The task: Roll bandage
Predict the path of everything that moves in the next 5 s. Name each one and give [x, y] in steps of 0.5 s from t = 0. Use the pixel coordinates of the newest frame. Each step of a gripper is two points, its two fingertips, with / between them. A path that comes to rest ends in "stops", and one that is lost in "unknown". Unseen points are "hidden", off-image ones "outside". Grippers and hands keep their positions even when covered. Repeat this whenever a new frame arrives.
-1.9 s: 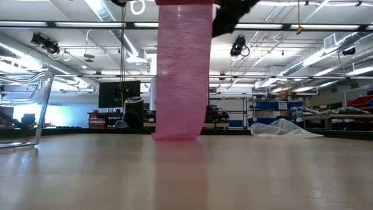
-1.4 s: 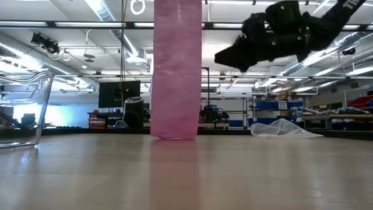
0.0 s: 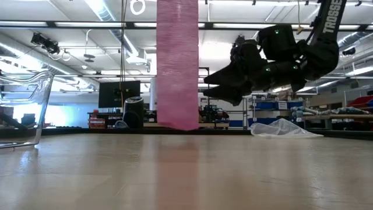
pink bandage roll: [178, 61] [179, 57] [181, 54] [182, 50] [175, 38] [191, 35] [185, 41] [202, 40] [211, 47] [211, 42] [208, 37]
robot's left gripper: outside outside outside outside [151, 5]/[151, 5] [148, 48]/[148, 48] [157, 67]/[157, 67] [178, 65]/[178, 65] [187, 79]/[187, 80] [190, 75]/[190, 75] [190, 66]/[190, 66]
robot's right gripper: [203, 81]/[202, 93] [196, 87]/[196, 98] [186, 87]/[187, 96] [186, 92]/[186, 94] [190, 54]/[190, 54] outside outside outside outside outside outside

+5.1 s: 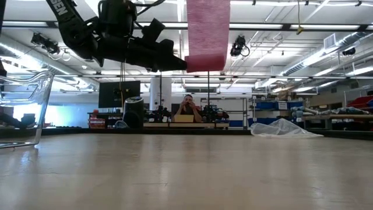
pink bandage roll: [207, 36] [212, 36] [210, 22] [209, 9] [210, 34] [223, 54] [228, 70] [219, 48] [214, 41] [205, 33] [196, 25]
robot's left gripper: [189, 66]/[189, 66] [194, 62]/[194, 62] [197, 40]/[197, 40] outside outside outside outside outside outside outside [166, 14]/[166, 14]
robot's right gripper: outside outside outside [195, 26]/[195, 26] [190, 43]/[194, 46] [194, 33]/[200, 41] [232, 46]/[232, 55] [248, 34]/[243, 50] [225, 44]/[223, 60] [214, 69]/[214, 70] [227, 30]/[227, 30]

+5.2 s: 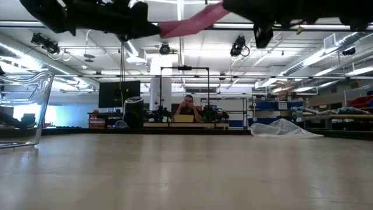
pink bandage roll: [192, 22] [189, 35] [196, 26] [203, 18] [202, 29] [202, 31] [203, 24] [204, 17] [200, 16] [197, 20] [199, 27]
robot's left gripper: [163, 31]/[163, 31] [167, 62]/[167, 62] [175, 41]/[175, 41] [178, 17]/[178, 17] [177, 11]/[177, 11] [178, 15]/[178, 15] [182, 2]/[182, 2] outside [179, 17]/[179, 17] [178, 20]/[178, 20] [179, 14]/[179, 14]
robot's right gripper: [224, 2]/[224, 2] outside outside [195, 14]/[196, 16] [198, 17]/[201, 24] [237, 45]/[238, 50] [229, 28]/[226, 43] [208, 32]/[208, 43] [207, 11]/[207, 11] [211, 14]/[210, 19] [221, 5]/[221, 23]

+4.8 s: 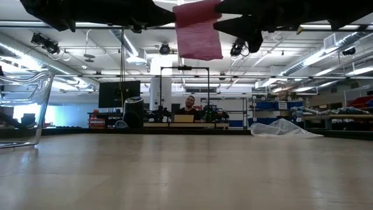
pink bandage roll: [198, 29] [200, 23] [199, 20] [200, 17] [200, 17] [198, 20] [197, 23] [197, 21] [201, 17] [212, 6] [213, 2]
robot's left gripper: [179, 17]/[179, 17] [180, 9]/[180, 9] [179, 5]/[179, 5] [178, 2]/[178, 2] [178, 3]/[178, 3] [177, 13]/[177, 13] [175, 31]/[175, 31] [178, 27]/[178, 27] [181, 8]/[181, 8] outside outside
robot's right gripper: [215, 9]/[214, 26] [218, 18]/[219, 34] [218, 19]/[218, 34] [227, 15]/[225, 31] [211, 29]/[211, 38] [212, 30]/[212, 31] [214, 5]/[214, 5] outside/[213, 4] [219, 17]/[217, 35] outside/[227, 18] outside/[221, 14]

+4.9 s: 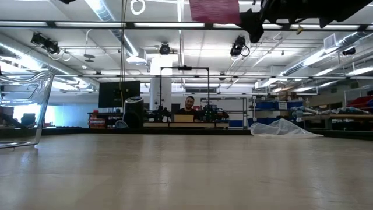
pink bandage roll: [214, 2] [212, 2] [210, 2] [212, 8] [213, 27] [198, 85] [198, 124] [209, 129] [208, 130] [207, 122] [203, 102]
robot's left gripper: outside outside [189, 3]/[189, 3] [197, 24]/[197, 24] [198, 25]/[198, 25] [201, 26]/[201, 26] [198, 33]/[198, 33] [197, 54]/[197, 54] [199, 51]/[199, 51] [183, 50]/[183, 50] [179, 61]/[179, 60]
robot's right gripper: outside/[223, 16] [217, 1]/[214, 15] outside outside outside outside/[215, 6] outside/[217, 1] [225, 67]/[230, 78] [217, 109]/[225, 114] [203, 128]/[214, 134] [203, 116]/[206, 118]

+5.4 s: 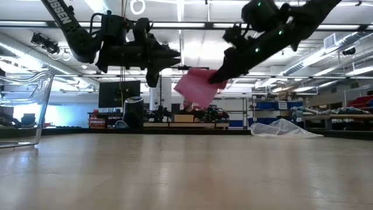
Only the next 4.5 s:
pink bandage roll: [200, 86] [200, 80] [200, 75] [199, 73] [199, 71] [204, 63] [208, 41] [208, 34] [208, 28] [209, 23]
robot's left gripper: [180, 60]/[180, 55] [190, 54]/[189, 45] [190, 59]/[190, 50] [191, 57]/[191, 48] [193, 52]/[193, 51] [194, 49]/[194, 48] [194, 22]/[194, 21] [194, 5]/[194, 4] [193, 5]/[193, 4] [197, 30]/[198, 30]
robot's right gripper: [209, 80]/[211, 80] [210, 70]/[211, 69] [209, 67]/[210, 65] [207, 63]/[208, 62] [206, 62]/[207, 60] [221, 37]/[224, 41] [232, 37]/[233, 51] [212, 30]/[213, 44] [203, 29]/[203, 30] [205, 20]/[205, 20]

